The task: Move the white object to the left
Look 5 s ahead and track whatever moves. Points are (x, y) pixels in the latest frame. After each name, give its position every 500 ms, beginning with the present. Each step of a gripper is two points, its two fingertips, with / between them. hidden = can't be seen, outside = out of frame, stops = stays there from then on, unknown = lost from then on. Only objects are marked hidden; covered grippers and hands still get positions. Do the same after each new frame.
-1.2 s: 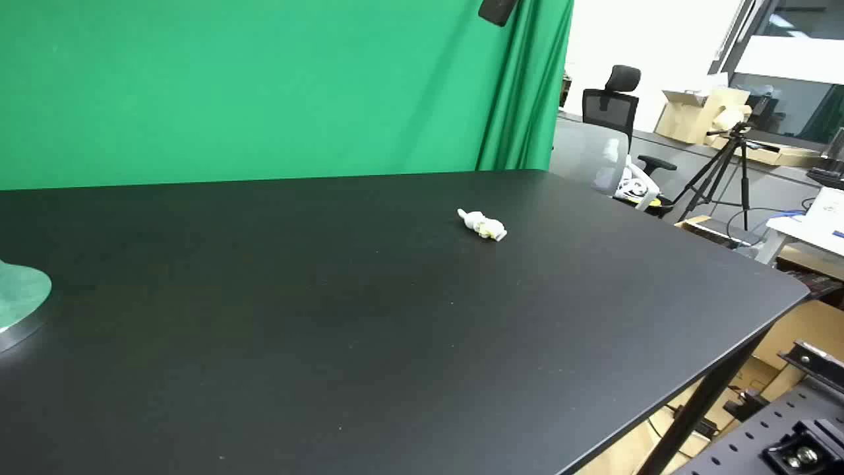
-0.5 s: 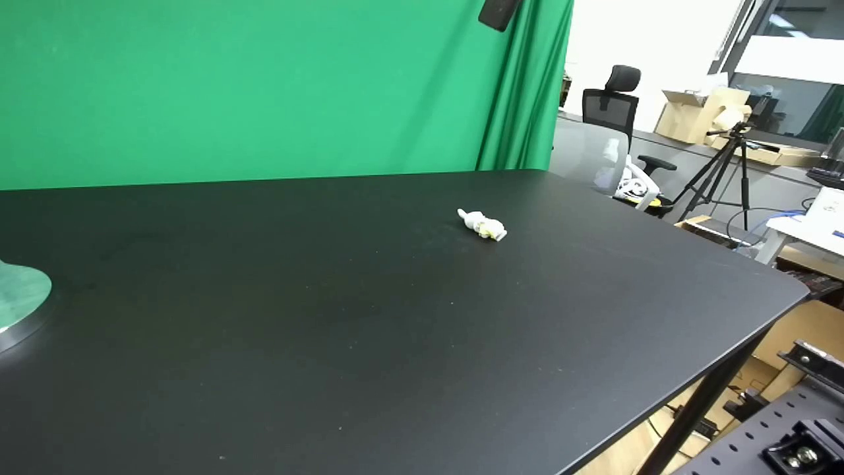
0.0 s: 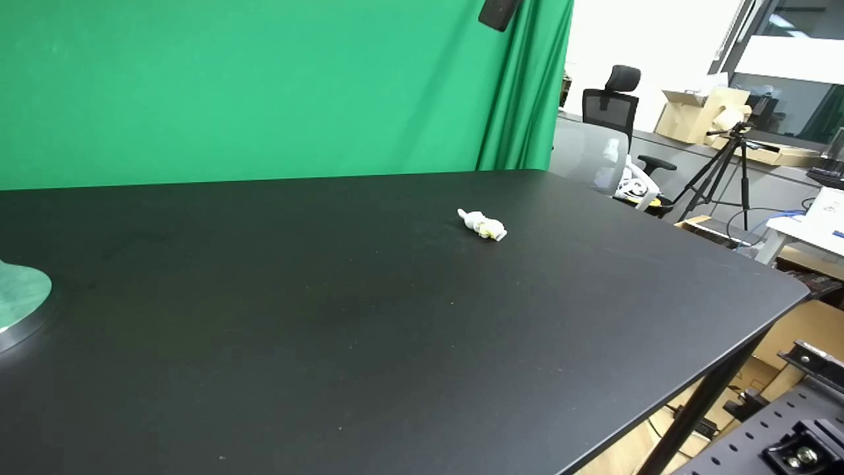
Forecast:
gripper: (487, 16)/outside (547, 26)/outside (626, 77)/(582, 71) (648, 102)/(617, 101) (649, 102)/(617, 100) (690, 122)/(654, 114) (656, 145)/(624, 141) (590, 153)/(562, 152) (533, 168)/(509, 170) (507, 183)/(485, 191) (500, 202)/(476, 211)

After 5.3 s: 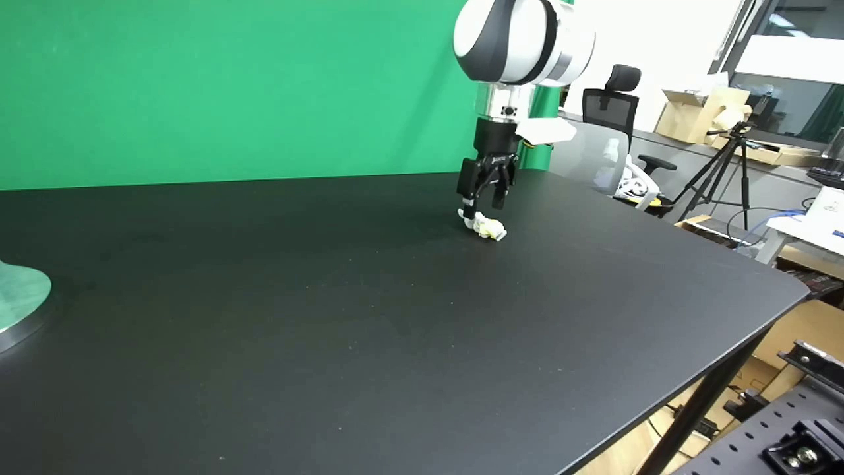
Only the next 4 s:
small white figurine: (483, 224) (483, 224) (481, 220) (454, 195) (422, 204) (390, 221) (386, 227) stops
gripper: (497, 209)/(472, 218) (492, 224)/(477, 230) (487, 223)/(478, 226) (464, 196)/(455, 199) (416, 198)/(405, 199) (398, 226)/(386, 228) (401, 228)/(377, 233) (405, 214)/(370, 224) (403, 192)/(369, 206)

